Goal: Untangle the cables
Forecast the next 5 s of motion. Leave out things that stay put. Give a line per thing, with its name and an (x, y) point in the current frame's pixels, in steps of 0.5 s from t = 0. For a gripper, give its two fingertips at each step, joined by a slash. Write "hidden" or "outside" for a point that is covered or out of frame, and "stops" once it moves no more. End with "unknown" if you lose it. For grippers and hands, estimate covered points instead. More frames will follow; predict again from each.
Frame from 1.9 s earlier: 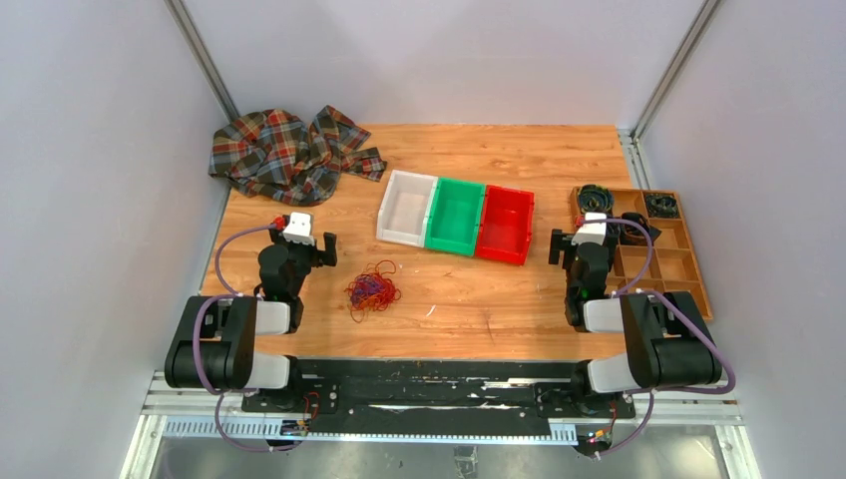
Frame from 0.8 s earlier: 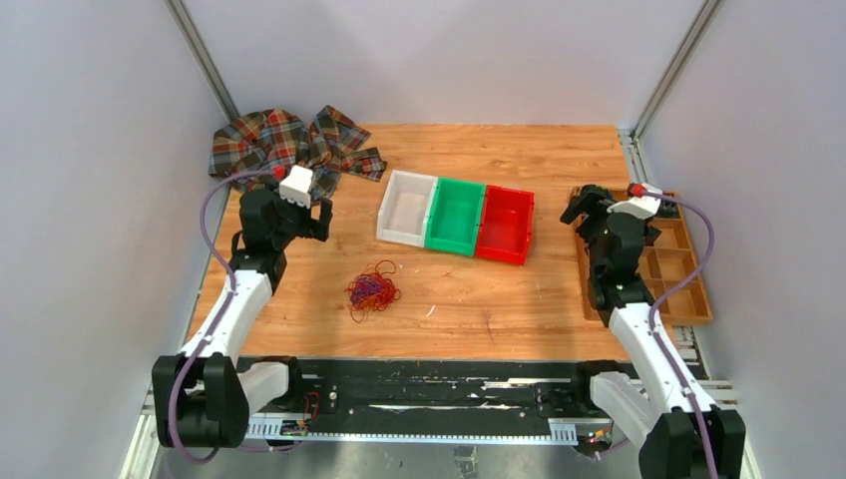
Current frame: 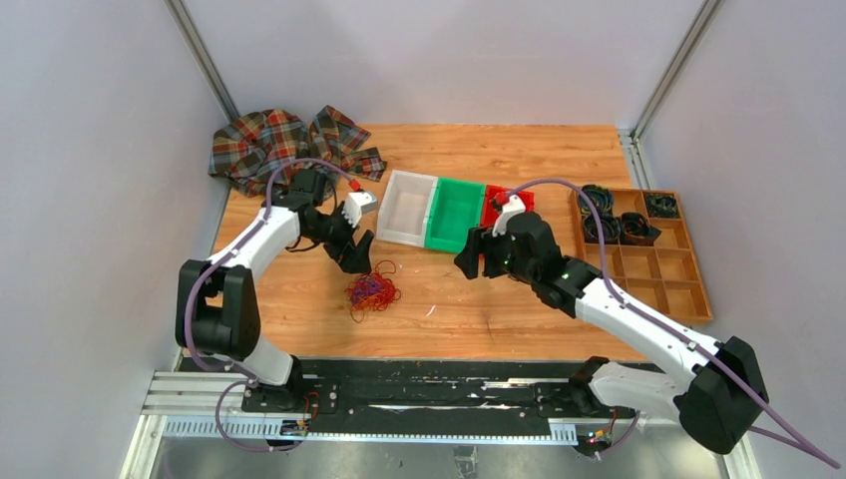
long red cable: (373, 290) (373, 290) (373, 290) (373, 290) (373, 291) (373, 297) (384, 265) (383, 272) (382, 281) (376, 302) (377, 304)
thin red cable: (374, 292) (374, 292) (374, 292) (374, 292) (374, 293) (374, 298) (384, 268) (383, 275) (382, 284) (376, 306) (377, 308)
purple and orange cable bundle: (373, 291) (373, 291) (373, 291) (373, 291) (373, 292) (373, 297) (383, 270) (382, 280) (381, 290) (376, 308) (377, 311)
robot's left gripper: (355, 249)/(371, 270) (364, 246)/(375, 268) (374, 259)/(375, 263) (372, 257)/(372, 259) (372, 249)/(378, 269) (378, 280)/(378, 280) (372, 247)/(372, 248) (373, 255)/(373, 255) (373, 261)/(373, 261) (365, 250)/(372, 274) (372, 257)/(376, 277)
robot's right gripper: (457, 259)/(482, 253) (457, 281)/(473, 274) (456, 278)/(465, 274) (443, 271)/(450, 269) (437, 274)/(447, 270) (439, 275)/(446, 273) (425, 273)/(438, 267) (392, 262)/(411, 248) (386, 246)/(387, 245) (386, 251)/(386, 251) (379, 250)/(380, 250)

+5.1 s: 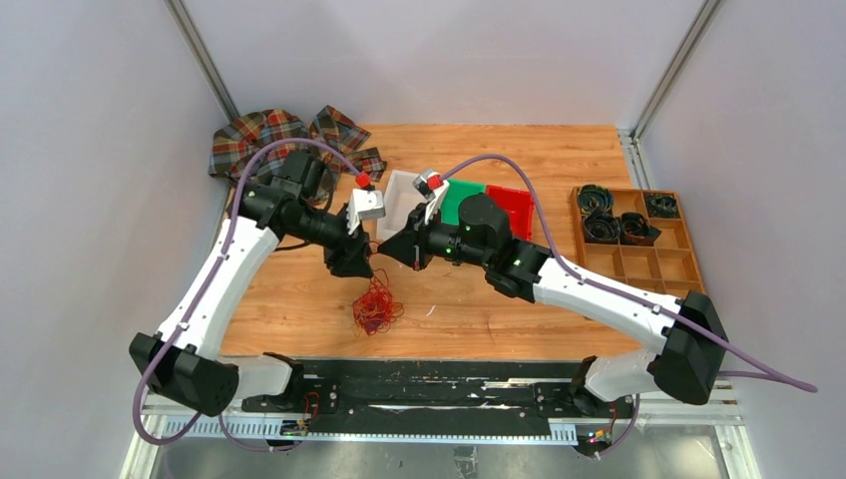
long red cable: (377, 304) (377, 303) (377, 304) (377, 300) (379, 295) (376, 291) (367, 265) (356, 234) (345, 191) (345, 195) (349, 183)
thin red cable: (377, 308) (377, 310) (377, 311) (378, 308) (381, 305) (380, 305) (381, 306) (383, 306) (378, 283) (374, 276) (382, 279)
purple and orange cable bundle: (377, 311) (377, 311) (377, 312) (378, 309) (381, 307) (381, 308) (382, 309) (385, 311) (386, 290) stops
robot's left gripper: (372, 255)/(374, 274) (361, 243)/(362, 257) (368, 252)/(369, 254) (362, 247)/(362, 248) (361, 233)/(361, 233) (362, 215)/(362, 215) (355, 173)/(355, 174) (340, 122)/(340, 122) (317, 82)/(317, 82) (321, 90)/(321, 90) (323, 95)/(323, 96)
robot's right gripper: (378, 249)/(379, 248) (377, 254)/(377, 254) (372, 255)/(373, 255) (384, 242)/(401, 230) (367, 246)/(380, 232) (348, 265)/(361, 249) (347, 271)/(363, 258) (363, 287)/(382, 277) (383, 264)/(406, 253) (368, 241)/(390, 227) (361, 253)/(383, 238)

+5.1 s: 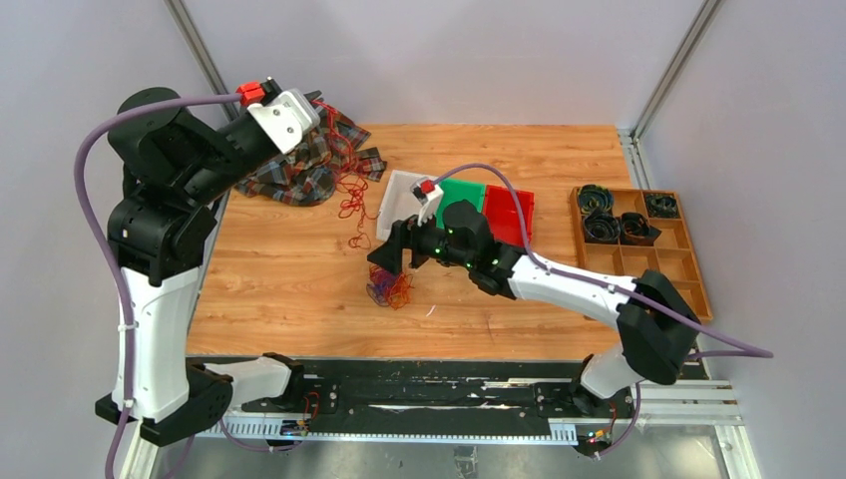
long red cable: (349, 181) (350, 189) (349, 177) (347, 173) (336, 162) (342, 178) (334, 173) (341, 178) (321, 144) (258, 111) (284, 117)
thin red cable: (383, 279) (378, 270) (383, 274) (383, 271) (387, 281) (382, 273) (385, 279) (377, 257) (399, 253) (427, 299) (437, 291)
robot's left gripper: (322, 96)/(322, 96) (326, 97)/(326, 98) (325, 95)/(325, 95) (302, 69)/(302, 69) (304, 69)/(304, 69) (310, 82)/(310, 82) (307, 84)/(307, 84) (304, 82)/(304, 82) (241, 12)/(241, 12) outside outside
robot's right gripper: (368, 257)/(390, 242) (366, 242)/(386, 227) (357, 237)/(358, 236) (398, 269)/(398, 269) (401, 267)/(424, 252) (382, 247)/(409, 231) (345, 258)/(364, 235) (356, 245)/(356, 244) (400, 283)/(400, 283) (425, 303)/(426, 302) (428, 288)/(429, 287)

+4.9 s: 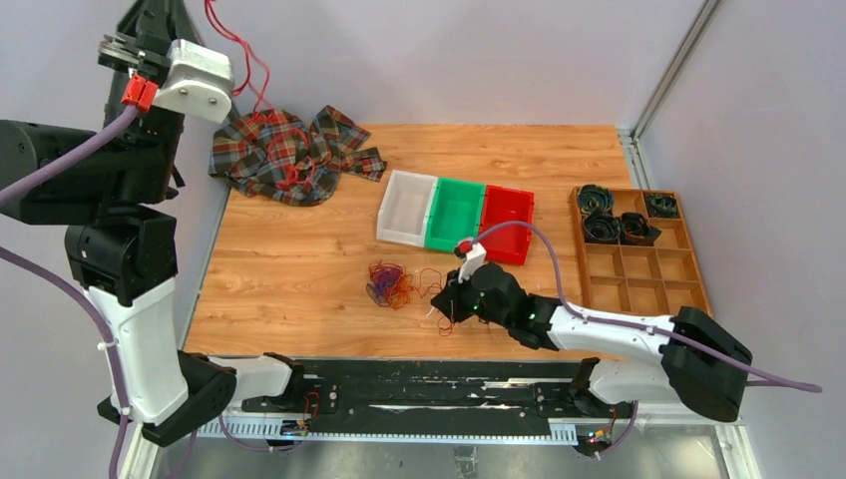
long red cable: (266, 112) (326, 128) (350, 153) (364, 152) (373, 168) (399, 182) (411, 196) (410, 206) (410, 213) stops
thin red cable: (438, 298) (435, 277) (452, 265) (456, 262) (458, 261) (465, 260) (471, 259) (475, 259) stops
robot's left gripper: outside (296, 44)/(296, 44) (326, 66)/(327, 66) (339, 73)/(339, 73) (358, 92)/(358, 92) (389, 128)/(389, 128) (406, 144)/(406, 144) (400, 171)/(400, 171) (402, 189)/(404, 194) (391, 172)/(402, 202) (395, 181)/(402, 208)
robot's right gripper: (432, 300)/(432, 300) (440, 268)/(441, 268) (460, 252)/(461, 251) (465, 248)/(465, 248) (465, 246)/(466, 245) (472, 244)/(473, 244) (483, 244)/(484, 244) stops

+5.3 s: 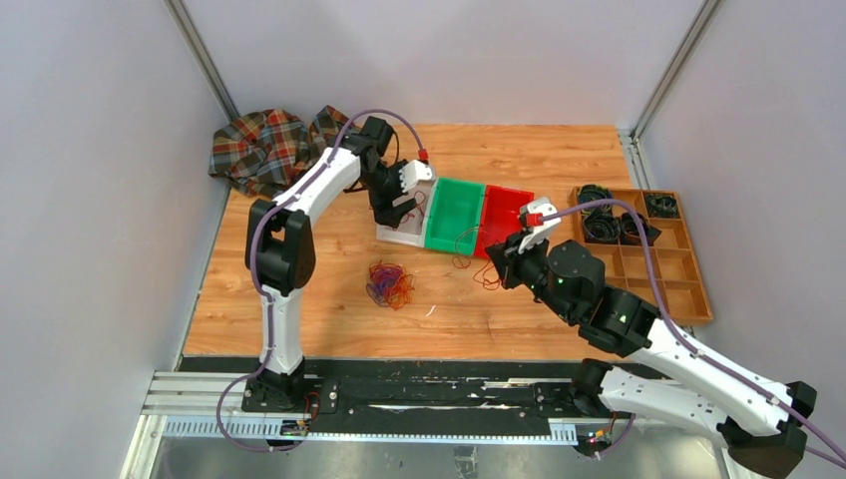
thin red cable: (477, 259) (479, 260) (481, 266) (481, 269) (474, 258) (461, 239) (442, 222) (411, 209) (408, 211) stops
robot's left gripper: (393, 201)/(398, 226) (399, 206)/(399, 217) (414, 206)/(414, 206) (423, 200)/(423, 200) (405, 199)/(410, 211) (393, 150)/(412, 181) (305, 155)/(340, 178) (298, 178)/(334, 200) (301, 181)/(336, 202) (301, 184)/(335, 206) (310, 202)/(340, 226)
robot's right gripper: (487, 246)/(488, 246) (487, 247)/(487, 247) (489, 250)/(490, 250) (490, 250)/(491, 250) (489, 251)/(490, 251) (479, 236)/(479, 235) (434, 178)/(435, 178) (413, 186)/(414, 185) (411, 197)/(412, 197) (399, 200)/(425, 192) (404, 203)/(412, 200)

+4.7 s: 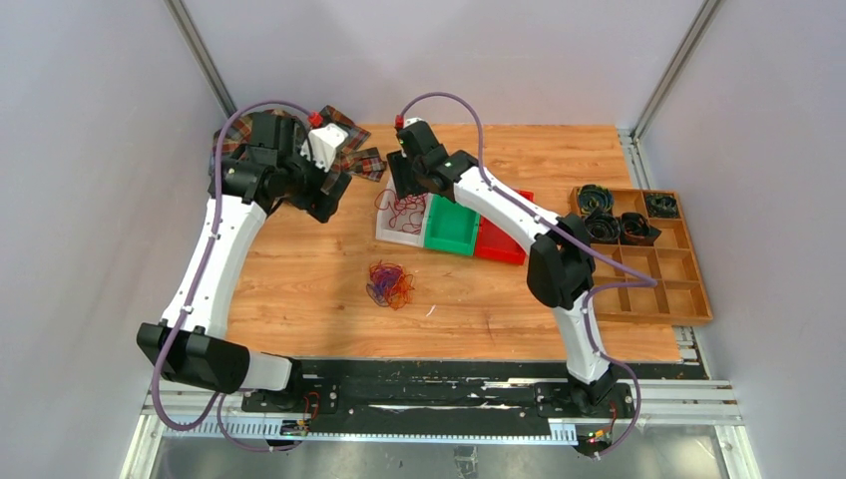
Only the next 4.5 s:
purple and orange cable bundle: (389, 284) (389, 284) (389, 284) (389, 285) (391, 287) (394, 288) (394, 288) (394, 287) (396, 272) (373, 261)
robot's left gripper: (303, 185)/(336, 208) (317, 222)/(344, 246) (331, 229)/(354, 252) (334, 230)/(357, 253) (355, 248)/(375, 264) (378, 265)/(390, 274) (386, 259)/(393, 264) (389, 256)/(389, 256) (377, 221)/(377, 221) (373, 223)/(373, 223)
robot's right gripper: (399, 191)/(419, 185) (405, 212)/(414, 209) (393, 214)/(412, 204) (391, 281)/(404, 272) (408, 292)/(409, 291) (409, 297)/(410, 297) (411, 299)/(411, 299) (412, 299)/(412, 299) (418, 296)/(419, 295) (403, 251)/(423, 236)

